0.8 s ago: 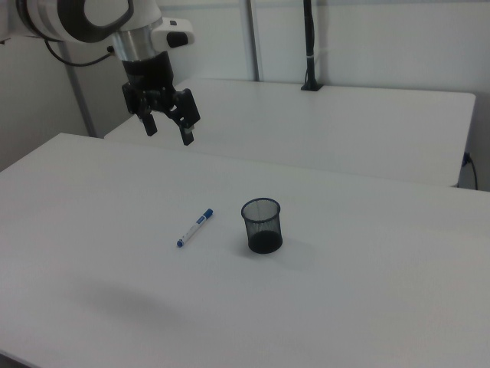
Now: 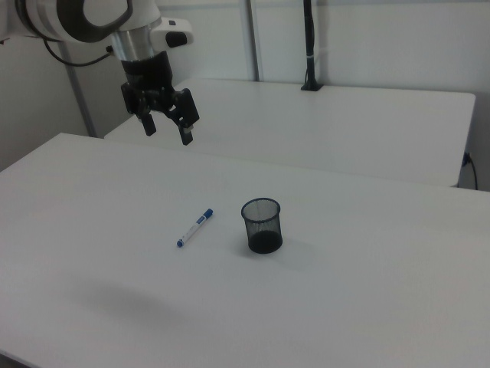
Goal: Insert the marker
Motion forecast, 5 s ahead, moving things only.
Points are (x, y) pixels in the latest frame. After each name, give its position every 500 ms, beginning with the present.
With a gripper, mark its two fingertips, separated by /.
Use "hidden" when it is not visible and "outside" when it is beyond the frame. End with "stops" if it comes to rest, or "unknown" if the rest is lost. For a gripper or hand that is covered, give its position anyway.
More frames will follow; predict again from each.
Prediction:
blue and white marker: (195, 228) (195, 228) (195, 228) (195, 228) (195, 228) (200, 215) (209, 187) (223, 167) (247, 171) (262, 179) (268, 192)
gripper: (188, 142)/(155, 134) (191, 148)/(156, 142) (214, 175)/(180, 171) (215, 191)/(189, 184) (218, 210)/(198, 203) (217, 218)/(204, 213) (218, 197)/(214, 195) (243, 144)/(238, 141) (273, 144)/(267, 141) (283, 158)/(277, 156) (285, 170)/(280, 167)

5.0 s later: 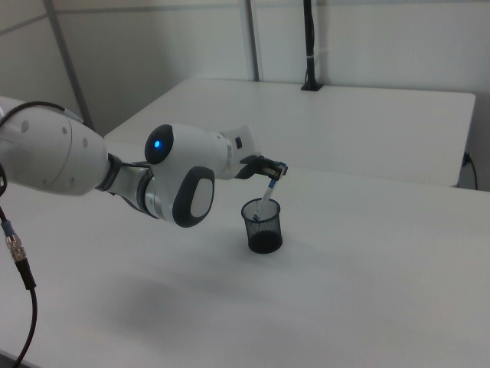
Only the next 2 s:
blue and white marker: (268, 192) (266, 213) (265, 218) stops
gripper: (285, 170)/(280, 167) (293, 172)/(270, 161) (295, 156)/(267, 143) (265, 147)/(238, 134) (200, 148)/(174, 133)

